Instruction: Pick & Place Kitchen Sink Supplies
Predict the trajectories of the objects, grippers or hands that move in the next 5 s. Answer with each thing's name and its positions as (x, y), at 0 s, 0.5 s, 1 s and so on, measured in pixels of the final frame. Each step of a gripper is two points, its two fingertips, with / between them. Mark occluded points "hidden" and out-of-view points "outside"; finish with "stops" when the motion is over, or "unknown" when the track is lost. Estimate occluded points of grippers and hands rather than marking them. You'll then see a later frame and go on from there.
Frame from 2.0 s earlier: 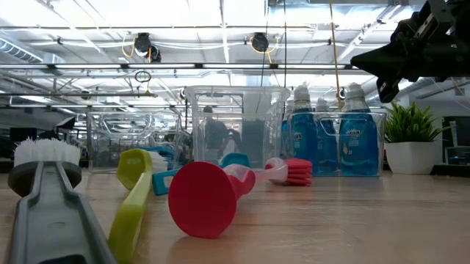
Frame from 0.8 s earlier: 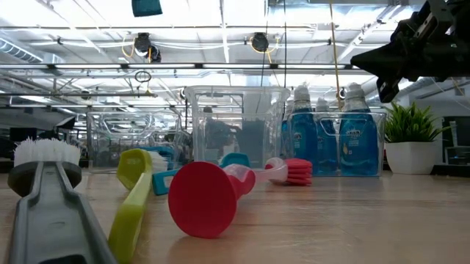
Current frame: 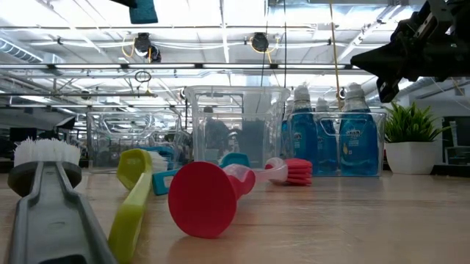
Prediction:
blue sponge: (142, 9) (156, 31) (149, 87) (145, 123) (139, 137) (131, 147) (125, 155) stops
robot's left gripper: (134, 6)/(134, 6) (150, 18)/(150, 18) (143, 92)/(143, 92) (140, 129)/(140, 129) (138, 132)/(142, 131) (139, 121)/(156, 113) (161, 56)/(173, 27) (145, 19)/outside (138, 51)/(163, 17) (13, 70)/(92, 55) outside/(80, 141)

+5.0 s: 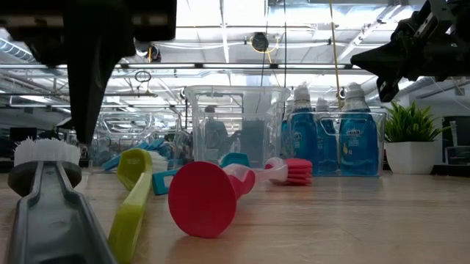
gray dish brush: (54, 205) (58, 206) (72, 207) (77, 207) (77, 207) (75, 203) (62, 186) (50, 169) (122, 41) hidden hidden
lime green dish brush: (135, 199) (135, 199) (152, 201) (159, 201) stops
blue dish brush: (201, 174) (201, 174) (214, 173) (219, 173) stops
robot's left gripper: outside/(80, 141) (18, 202)/(114, 184) (77, 200)/(155, 182) (39, 210)/(127, 197) (63, 218)/(152, 196) (59, 221)/(135, 204) (62, 214)/(78, 213) (65, 180)/(77, 180) (157, 44)/(162, 39) outside outside

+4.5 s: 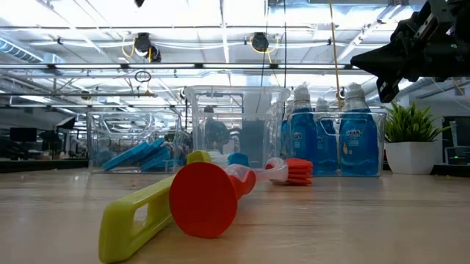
gray dish brush: hidden hidden (236, 10) (230, 54) (235, 109) (239, 128) (237, 147) (231, 159) stops
robot's left gripper: outside outside (239, 0)/outside (234, 52)/(237, 50) (246, 94)/(249, 92) (246, 117)/(249, 116) (247, 121)/(254, 118) (250, 73)/(261, 65) (243, 6)/outside (225, 3)/outside (212, 47)/(236, 20)

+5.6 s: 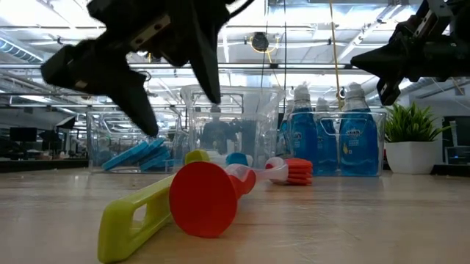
lime green dish brush: (159, 201) (159, 201) (119, 201) (97, 195) (88, 185) (94, 151) (137, 80) (160, 47) hidden hidden (250, 7)
robot's left gripper: (161, 134)/(216, 99) (175, 172)/(223, 150) (163, 197)/(200, 187) (159, 207)/(173, 204) (158, 207)/(162, 206) (165, 153)/(168, 152) (201, 58)/(203, 56) (217, 27)/(218, 25) outside outside outside

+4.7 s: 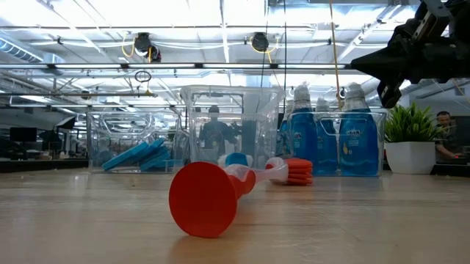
lime green dish brush: hidden (250, 7) (231, 55) (228, 89) (227, 108) (229, 119) (233, 131) (238, 144) (231, 158) stops
robot's left gripper: outside outside (238, 53)/(240, 52) (234, 82)/(236, 81) (241, 98)/(242, 98) (245, 111)/(246, 110) (244, 116)/(247, 114) (247, 112)/(253, 109) (245, 94)/(257, 84) (245, 34)/(253, 20) (243, 19)/outside
robot's right gripper: (354, 67)/(354, 68) (354, 62)/(354, 62) (355, 47)/(354, 47) stops

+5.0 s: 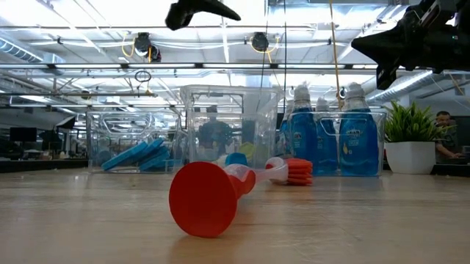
blue dish brush: (219, 173) (219, 173) (219, 173) (219, 173) (223, 173) (224, 162) (198, 103) (183, 62) (194, 33) (209, 0) hidden
robot's left gripper: (243, 19)/outside (241, 85)/(264, 65) (218, 147)/(244, 135) (220, 173)/(246, 165) (215, 196)/(227, 193) (205, 189)/(208, 188) (189, 112)/(192, 110) (185, 74)/(186, 72) (203, 54)/(204, 53) outside outside

